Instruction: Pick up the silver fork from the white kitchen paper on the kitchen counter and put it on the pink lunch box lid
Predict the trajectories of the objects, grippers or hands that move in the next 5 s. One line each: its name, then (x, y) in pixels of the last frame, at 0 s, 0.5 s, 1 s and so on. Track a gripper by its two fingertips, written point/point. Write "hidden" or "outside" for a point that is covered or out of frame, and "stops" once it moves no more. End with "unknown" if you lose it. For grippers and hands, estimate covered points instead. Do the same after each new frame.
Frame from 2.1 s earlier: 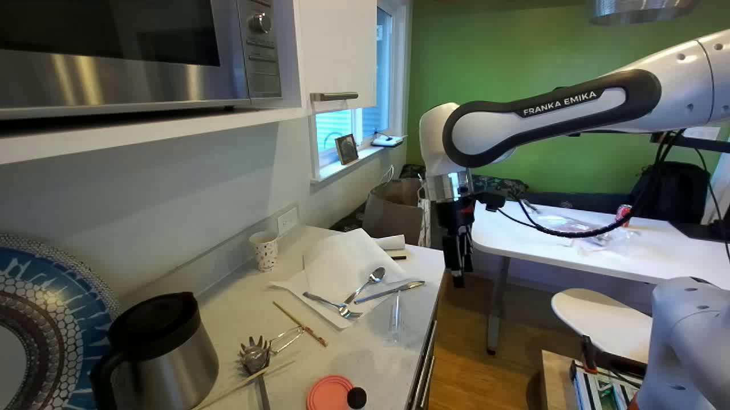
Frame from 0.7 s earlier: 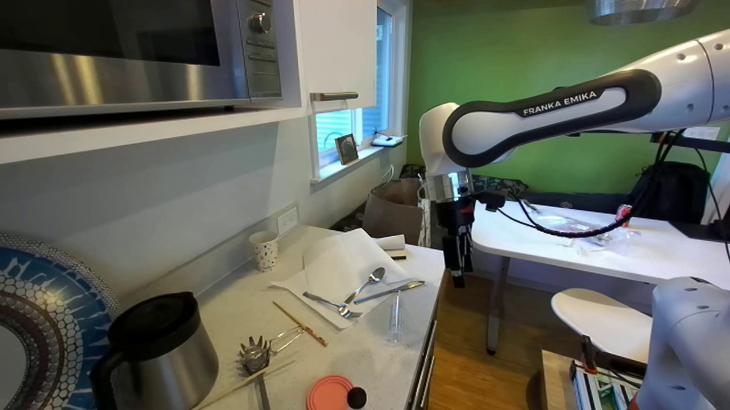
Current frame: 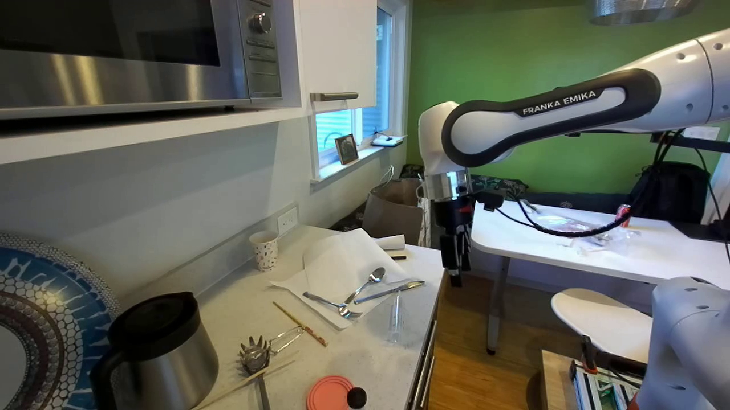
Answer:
gripper: (466, 271)/(458, 286) (424, 262)/(409, 277) (396, 266)/(376, 281) (385, 273)/(364, 289) (383, 272)/(362, 288) (371, 277)/(350, 293) (357, 287)/(336, 305) (343, 295)/(328, 308) (336, 304)/(328, 311) (332, 308)/(330, 310) (338, 300)/(336, 302)

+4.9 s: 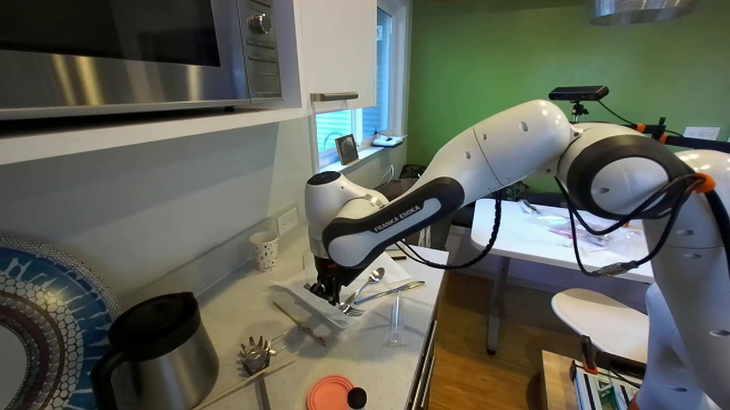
silver fork: (335, 302) (349, 307) (359, 319) (356, 330) (354, 341) (337, 371) (324, 383) (319, 401) (316, 408) stops
gripper: (335, 301)/(333, 303) (349, 307)/(347, 310) (359, 318)/(358, 321) (358, 320)/(357, 323) (354, 340)/(355, 343) (340, 368)/(342, 372) (323, 383)/(326, 386) (315, 406)/(318, 409) (307, 409)/outside (294, 395)/outside (298, 367)/(318, 408)

